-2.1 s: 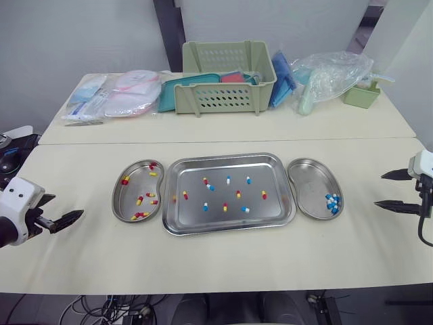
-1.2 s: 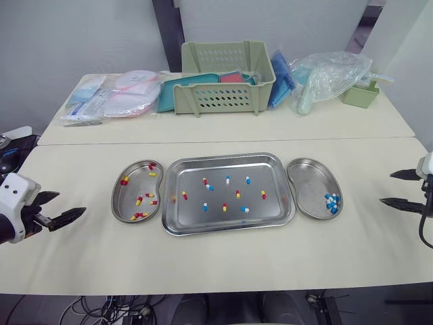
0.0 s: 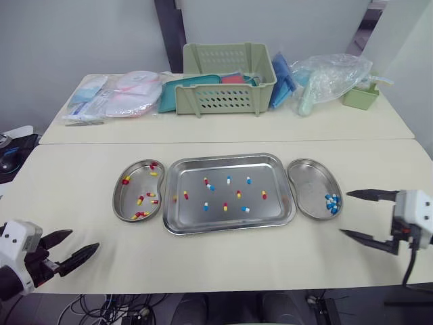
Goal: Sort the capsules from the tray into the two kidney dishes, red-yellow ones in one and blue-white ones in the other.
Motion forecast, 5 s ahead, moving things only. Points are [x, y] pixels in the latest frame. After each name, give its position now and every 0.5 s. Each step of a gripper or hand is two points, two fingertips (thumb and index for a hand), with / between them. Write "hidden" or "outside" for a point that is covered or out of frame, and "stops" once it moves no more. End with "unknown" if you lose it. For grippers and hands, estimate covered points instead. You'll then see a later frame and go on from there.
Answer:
left gripper: [73, 230]/[99, 244] [70, 248]/[102, 259] [109, 223]/[130, 236] [147, 199]/[159, 214] [181, 179]/[185, 194] [188, 180]/[192, 194] [190, 184]/[194, 198] [192, 190]/[196, 200] [192, 194]/[195, 200] [191, 186]/[193, 197] [190, 177]/[188, 195]
right gripper: [346, 194]/[339, 230] [282, 202]/[272, 237] [276, 209]/[266, 244] [270, 216]/[260, 252] [265, 221]/[255, 258] [263, 220]/[252, 255] [261, 218]/[250, 253] [261, 217]/[249, 252] [260, 215]/[248, 249] stops
human hand: outside [9, 141]/[19, 141] [11, 141]/[23, 141] [12, 141]/[27, 141] [14, 142]/[30, 142] outside outside [10, 143]/[25, 143] [11, 144]/[27, 143] stops

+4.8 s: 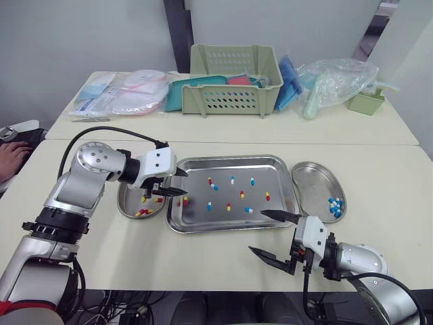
red-yellow capsule: [185, 200] [186, 206] [187, 211] [187, 215] [188, 218] [188, 220] [186, 221] [185, 222] [185, 223] [187, 218] [191, 213]
left gripper: [189, 175]/[188, 193] [191, 179]/[187, 197] [193, 182]/[187, 201] [194, 186]/[185, 207] [187, 189]/[182, 218] [185, 193]/[180, 225] [188, 197]/[180, 226] [191, 201]/[181, 227] [193, 207]/[183, 228] [192, 214]/[188, 223] [194, 212]/[192, 216]

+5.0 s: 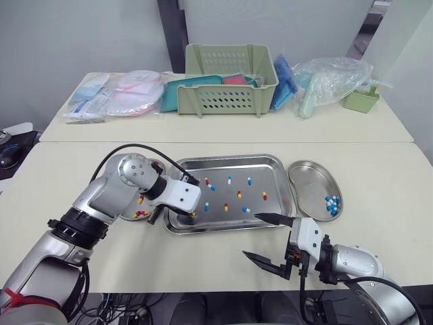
red-yellow capsule: [191, 213] [160, 169] [130, 175] [127, 196] [131, 197] [129, 200] stops
left gripper: [194, 212]/[192, 216] [162, 167]/[163, 172] [132, 175]/[134, 179] [122, 170]/[136, 178] [63, 210]/[91, 214] [32, 238]/[68, 241] [45, 240]/[80, 246] [82, 235]/[111, 249] [115, 227]/[140, 248] [138, 217]/[159, 243] [151, 214]/[171, 242]
right gripper: [254, 215]/[242, 251] [246, 210]/[236, 247] [235, 200]/[227, 238] [235, 200]/[227, 239] [312, 198]/[302, 231] [374, 199]/[362, 227] [389, 200]/[376, 227] [388, 201]/[375, 229] [376, 205]/[368, 236] [358, 210]/[356, 246] [309, 204]/[309, 242]

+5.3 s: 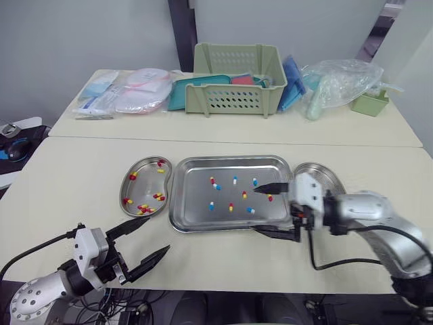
blue-white capsule: [211, 206] [209, 206] [208, 206] [207, 206] [207, 205] [237, 201] [289, 199] [324, 198] stops
left gripper: [151, 217]/[170, 245] [152, 219]/[170, 248] [153, 220]/[171, 250] [155, 222]/[172, 252] [154, 222]/[172, 252] [180, 219]/[192, 256] [198, 217]/[207, 260] [204, 211]/[213, 255] [168, 201]/[187, 235] [49, 203]/[84, 213] [25, 235]/[61, 243]
right gripper: [253, 190]/[250, 227] [212, 192]/[207, 216] [210, 195]/[205, 214] [208, 198]/[203, 212] [207, 201]/[204, 210] [236, 196]/[234, 205] [288, 195]/[284, 201] [325, 190]/[315, 201] [339, 183]/[320, 205] [367, 191]/[353, 220] [382, 205]/[373, 236]

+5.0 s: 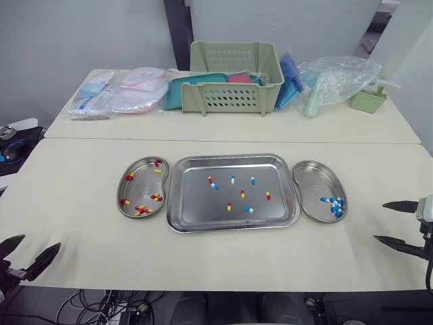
blue-white capsule: [214, 186] [214, 186] [215, 186] [215, 186] [215, 186] [215, 186] [215, 186] [213, 186] [212, 186] [211, 186] [247, 189]
left gripper: [25, 235]/[61, 243] [34, 232]/[68, 240] [76, 228]/[106, 242] [118, 224]/[144, 245] [147, 220]/[170, 244] [156, 214]/[178, 238] [164, 208]/[186, 232] [167, 206]/[190, 231] [169, 205]/[191, 231] [170, 203]/[192, 230] [186, 205]/[204, 238]
right gripper: [382, 205]/[373, 236] [378, 208]/[370, 238] [370, 210]/[362, 242] [361, 213]/[353, 246] [338, 209]/[330, 240] [292, 195]/[283, 220] [246, 180]/[237, 200] [224, 176]/[215, 191] [219, 178]/[212, 189] [213, 181]/[208, 187] [247, 185]/[244, 190]

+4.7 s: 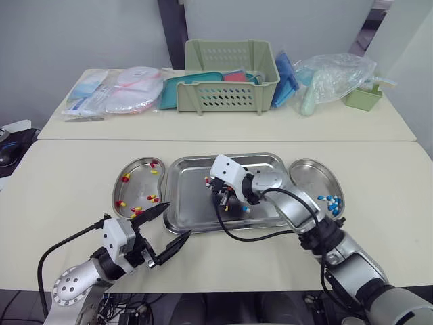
blue-white capsule: [210, 186] [272, 191] [310, 197] [329, 204] [328, 209] [327, 209] [327, 209] [328, 210] [329, 211] [327, 209] [325, 209]
left gripper: [170, 202]/[192, 230] [196, 207]/[211, 244] [207, 206]/[219, 247] [189, 196]/[206, 232] [130, 194]/[158, 215] [65, 221]/[97, 232] [43, 233]/[76, 240] [49, 238]/[81, 246] [70, 209]/[100, 226] [141, 183]/[158, 202] [191, 169]/[198, 188]
right gripper: [211, 181]/[207, 186] [271, 188]/[269, 193] [311, 190]/[304, 197] [334, 187]/[321, 202] [348, 186]/[333, 213] [373, 200]/[365, 231] [370, 206]/[366, 241] [311, 206]/[301, 239] [291, 208]/[279, 240] [288, 215]/[275, 245] [286, 219]/[273, 249]

